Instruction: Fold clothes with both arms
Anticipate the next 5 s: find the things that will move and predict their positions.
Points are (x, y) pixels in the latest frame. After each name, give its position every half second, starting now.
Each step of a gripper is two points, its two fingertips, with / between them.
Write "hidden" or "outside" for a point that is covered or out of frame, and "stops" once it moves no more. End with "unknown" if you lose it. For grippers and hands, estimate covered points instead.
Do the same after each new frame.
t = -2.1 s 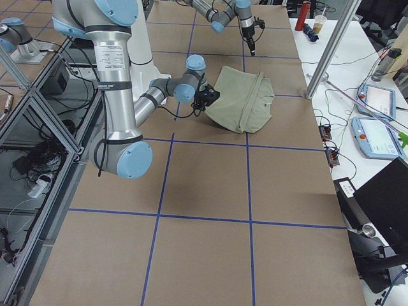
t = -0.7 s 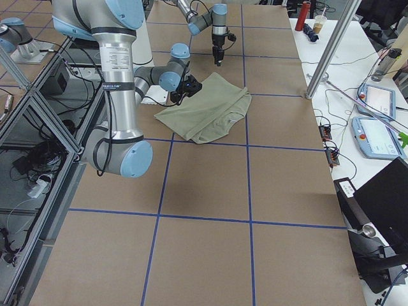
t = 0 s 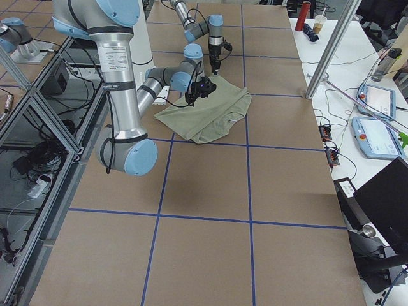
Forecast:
olive green shirt: (208, 111) (208, 111) (208, 111) (208, 111) (208, 111) (210, 109) (217, 103) (223, 99) (230, 97) (236, 94) (240, 93)
robot's left gripper: (213, 73)/(216, 76) (214, 74)/(217, 76) (214, 73)/(216, 76) (214, 73)/(216, 76) (214, 74)/(215, 75) (216, 73)/(216, 73) (231, 66)/(231, 66) (261, 65)/(261, 66) (279, 68)/(279, 69) (273, 65)/(274, 66) (258, 57)/(259, 58)
robot's right gripper: (206, 97)/(194, 106) (207, 97)/(194, 106) (207, 97)/(194, 105) (208, 97)/(195, 106) (208, 98)/(196, 107) (209, 98)/(196, 106) (210, 97)/(197, 106) (213, 93)/(201, 102) (214, 93)/(202, 103) (214, 91)/(203, 100) (205, 89)/(201, 99)

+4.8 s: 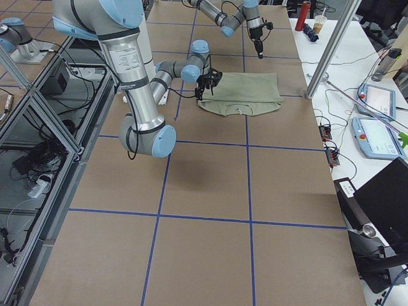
robot's left gripper: (261, 59)/(262, 60) (255, 55)/(256, 56) (252, 55)/(252, 56) (251, 55)/(252, 56) (251, 56)/(252, 56) (251, 56)/(252, 56) (251, 55)/(252, 55) (248, 53)/(249, 54) (248, 53)/(249, 53) stops
robot's right gripper: (208, 89)/(201, 100) (202, 87)/(203, 97) (201, 89)/(206, 97) (200, 93)/(204, 100) (199, 98)/(204, 106) (196, 110)/(202, 117) (202, 100)/(208, 107) (215, 98)/(220, 105) (226, 106)/(231, 114) (234, 104)/(239, 112) (239, 91)/(242, 100)

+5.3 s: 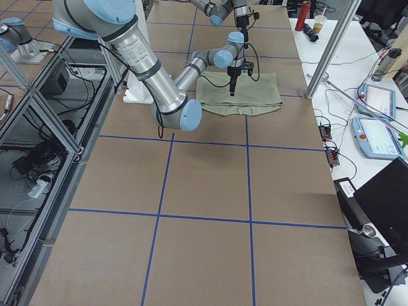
robot's left gripper: (246, 49)/(247, 50) (244, 47)/(245, 47) (240, 44)/(240, 44) (239, 43)/(240, 43) (240, 43)/(240, 43) (239, 43)/(239, 43) (236, 44)/(237, 43) (215, 56)/(218, 56) (198, 62)/(202, 65) (194, 67)/(197, 70) (194, 70)/(197, 73)
robot's right gripper: (234, 87)/(232, 96) (218, 90)/(209, 99) (212, 98)/(201, 105) (207, 99)/(196, 106) (205, 99)/(196, 105) (204, 101)/(201, 103) (203, 99)/(202, 99) (201, 96)/(201, 96) stops

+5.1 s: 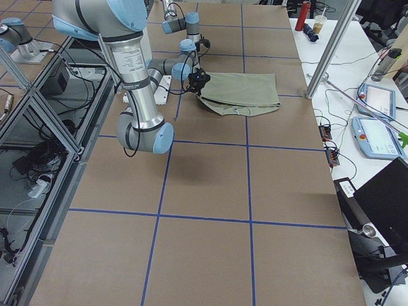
olive green shirt: (238, 93) (238, 93) (238, 93) (237, 93) (234, 93) (230, 93) (227, 94) (228, 95) (230, 96) stops
robot's left gripper: (194, 70)/(197, 73) (195, 72)/(197, 74) (197, 73)/(198, 74) (198, 73)/(198, 73) (195, 67)/(195, 68) (188, 55)/(188, 55) (206, 51)/(206, 51) (226, 56)/(226, 56) (237, 62)/(238, 62) (259, 67)/(260, 68) (258, 61)/(260, 63)
robot's right gripper: (200, 95)/(199, 95) (200, 95)/(199, 95) (200, 95)/(199, 96) (200, 95)/(199, 96) (194, 93)/(193, 94) (187, 81)/(186, 81) (206, 77)/(206, 78) (226, 86)/(225, 87) (239, 94)/(238, 95) (259, 99)/(254, 104) (272, 99)/(263, 110)

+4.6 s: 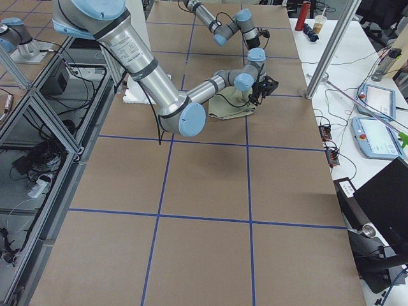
robot's left gripper: (260, 66)/(262, 67) (257, 60)/(259, 61) (250, 46)/(249, 48) (246, 23)/(243, 26) (244, 5)/(240, 10) outside/(238, 1) outside stops
robot's right gripper: (262, 99)/(256, 105) (272, 101)/(264, 112) (271, 125)/(267, 139) (261, 148)/(260, 165) (245, 176)/(245, 195) (225, 188)/(225, 208) (219, 186)/(219, 207) (215, 189)/(216, 210) (215, 188)/(216, 210) (217, 187)/(218, 208) (220, 185)/(221, 206)

